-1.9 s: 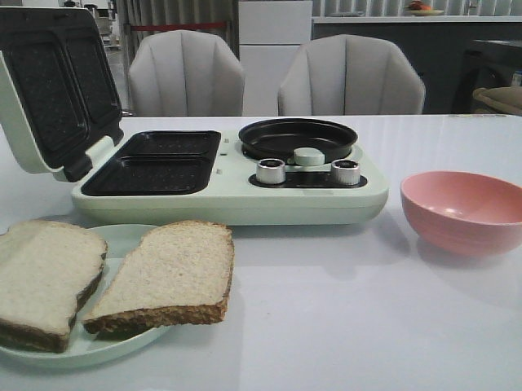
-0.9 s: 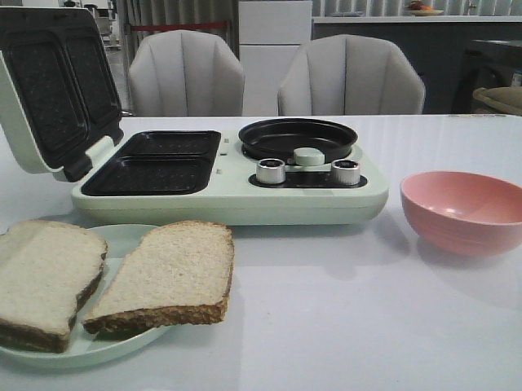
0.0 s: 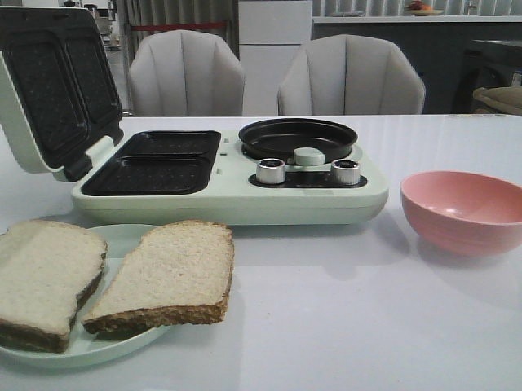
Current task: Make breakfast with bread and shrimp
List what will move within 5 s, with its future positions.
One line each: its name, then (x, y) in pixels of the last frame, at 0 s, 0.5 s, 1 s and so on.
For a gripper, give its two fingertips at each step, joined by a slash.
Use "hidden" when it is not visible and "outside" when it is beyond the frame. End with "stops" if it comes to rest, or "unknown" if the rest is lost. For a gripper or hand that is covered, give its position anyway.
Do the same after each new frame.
smooth white bread slice: (44, 282) (44, 282) (44, 282) (44, 282) (44, 282) (45, 278) (53, 258) (56, 227) (93, 180) (131, 133) (169, 87)
robot's left gripper: outside outside outside outside outside outside outside outside (7, 85)/(5, 110) (104, 35)/(105, 53) (136, 67)/(138, 81)

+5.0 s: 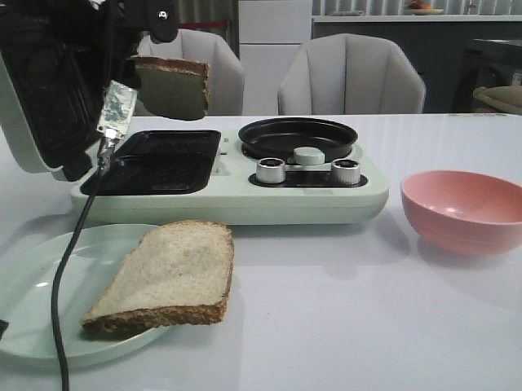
smooth white bread slice: (170, 86) (171, 112) (172, 133) (175, 139) stops
robot's left gripper: (136, 67)/(138, 82) (143, 119)/(145, 132) (137, 127)/(143, 161) (125, 110)/(149, 151) (106, 17)/(153, 51) outside outside outside stops

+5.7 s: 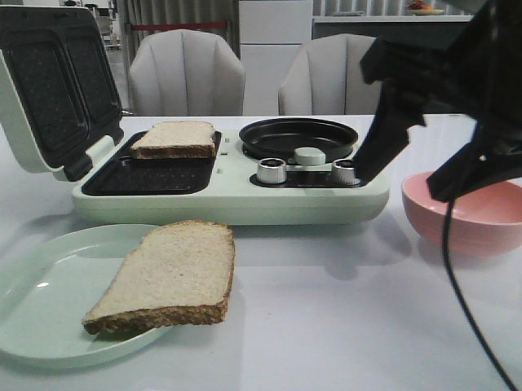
grainy bread slice: (168, 276) (168, 276) (163, 279) (157, 247) (153, 188) (149, 130) (145, 156) (147, 163) stops
robot's right gripper: (370, 171)/(432, 191) (239, 208)/(289, 239) (198, 230)/(236, 263) (198, 207)/(215, 222) (174, 98)/(188, 115) (181, 82)/(193, 95) (180, 115)/(203, 133) (177, 56)/(219, 79) outside outside outside

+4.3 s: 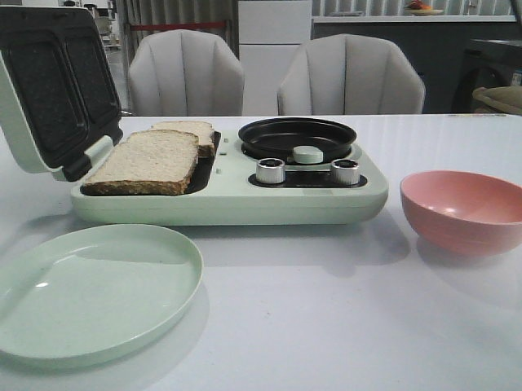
mint green sandwich maker lid: (55, 91) (55, 91) (55, 91) (55, 91) (55, 91) (55, 91) (55, 91) (55, 91) (69, 94) (122, 107) (147, 133)
robot's left gripper: outside outside outside outside outside outside outside outside (3, 54)/(14, 24) (109, 45)/(120, 15) (168, 116)/(185, 96)

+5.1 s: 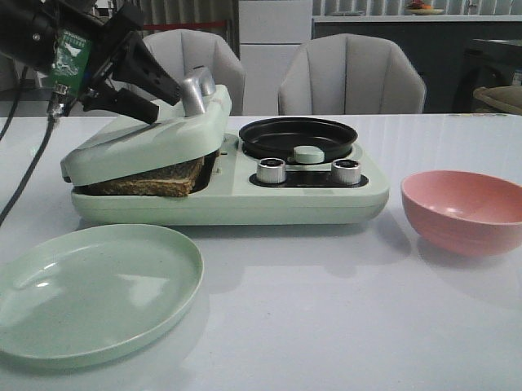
robot's left gripper: (167, 113)/(184, 94) outside outside outside stops
robot's right gripper: outside outside outside outside outside outside outside outside outside outside (517, 119)/outside

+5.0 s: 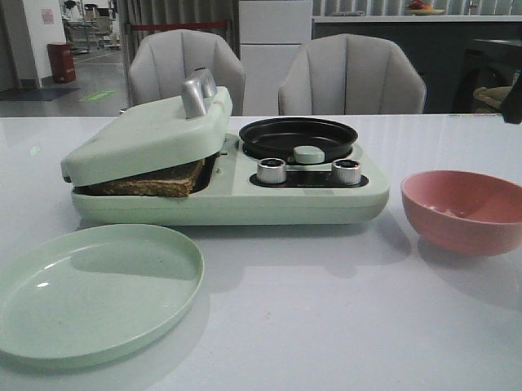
pink bowl: (466, 213) (466, 213) (463, 212) (457, 188) (416, 117) (364, 51) (337, 65) (309, 79) (297, 91) (312, 76) (328, 60)
orange shrimp: hidden hidden hidden (437, 184) (401, 130) (351, 68) (330, 89) (309, 111) (299, 131) (293, 137) (286, 143)
robot's right gripper: (519, 116)/outside (484, 180)/outside (478, 209)/outside (488, 197)/(504, 198) (464, 119)/(479, 122) (383, 36)/(397, 38) (341, 40)/(354, 34) (329, 49)/(339, 37) (308, 49)/(316, 36) (304, 49)/(311, 35) (359, 41)/(373, 35)

